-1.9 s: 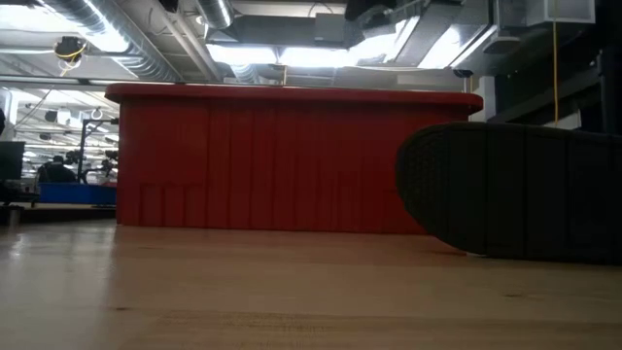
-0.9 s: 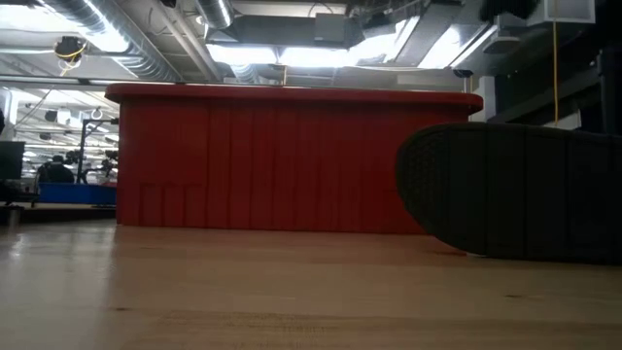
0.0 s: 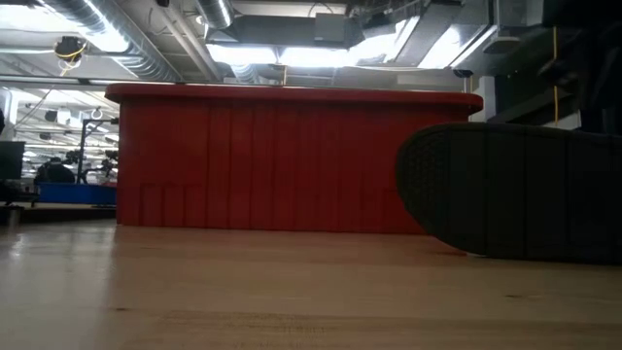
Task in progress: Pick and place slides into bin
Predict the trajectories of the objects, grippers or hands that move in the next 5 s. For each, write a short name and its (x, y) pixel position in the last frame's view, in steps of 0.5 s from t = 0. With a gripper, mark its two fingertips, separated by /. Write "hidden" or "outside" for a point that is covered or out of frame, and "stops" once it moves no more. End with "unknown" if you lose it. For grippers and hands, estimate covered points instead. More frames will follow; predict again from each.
black slide sandal: (530, 192) (530, 192) (530, 192) (530, 192) (531, 190) (532, 172) (504, 100) (446, 29) (374, 2) (350, 3) (363, 26)
robot's right gripper: (599, 98)/(589, 102) (596, 129)/(561, 134) (568, 142)/(538, 145) (554, 161)/(524, 163) (538, 168)/(510, 171) (525, 136)/(521, 137) (492, 87)/(489, 89) outside outside outside outside

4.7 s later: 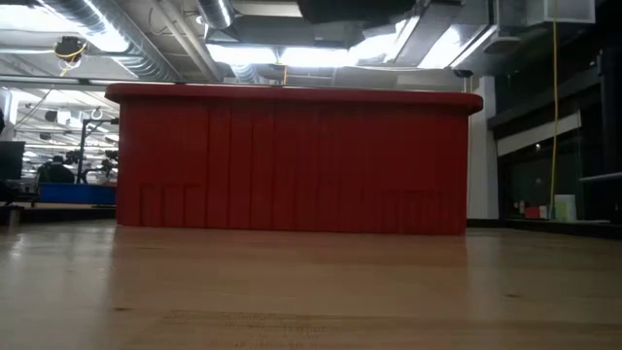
black slide sandal: (356, 5) (367, 40) (379, 76) hidden hidden hidden hidden hidden hidden hidden hidden
robot's right gripper: outside (364, 7)/(365, 6) (371, 61)/(372, 60) (369, 106)/(370, 105) (370, 128)/(371, 128) (373, 155)/(373, 154) (375, 165)/(376, 164) (374, 169)/(375, 167) (371, 174)/(375, 166) (368, 173)/(371, 165) (367, 166)/(370, 158)

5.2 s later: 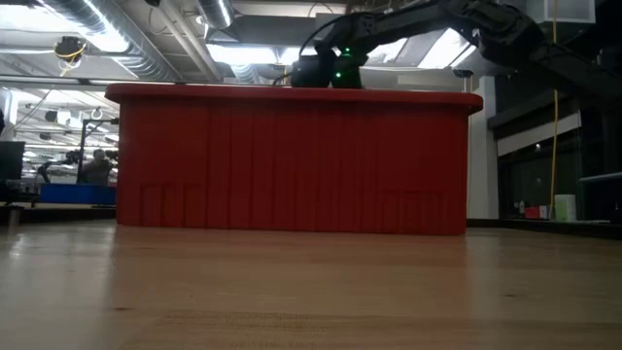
robot's left gripper: outside outside outside outside outside outside outside (151, 19)/(151, 19) (155, 35)/(155, 35) (158, 37)/(158, 36) (161, 42)/(161, 41)
robot's right gripper: (360, 153)/(363, 145) (368, 148)/(369, 141) (367, 88)/(368, 88) (337, 40)/(337, 40) (328, 42)/(328, 42) (324, 12)/(324, 12) (358, 18)/(358, 19) outside outside (466, 6)/(466, 6) (498, 29)/(497, 29)

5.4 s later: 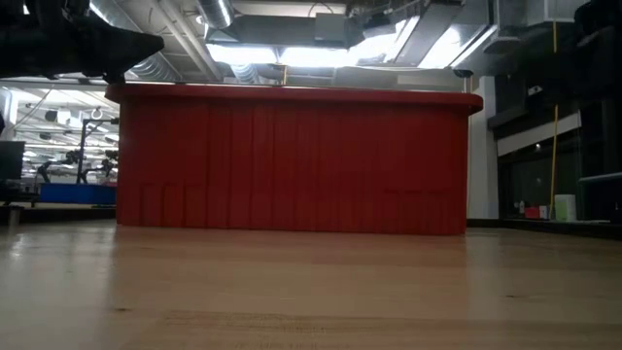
robot's right gripper: (516, 58)/(515, 58) (504, 53)/(503, 54) (508, 81)/(505, 83) (508, 88)/(506, 90) (507, 81)/(505, 83) (513, 56)/(510, 58) (507, 67)/(504, 68) stops

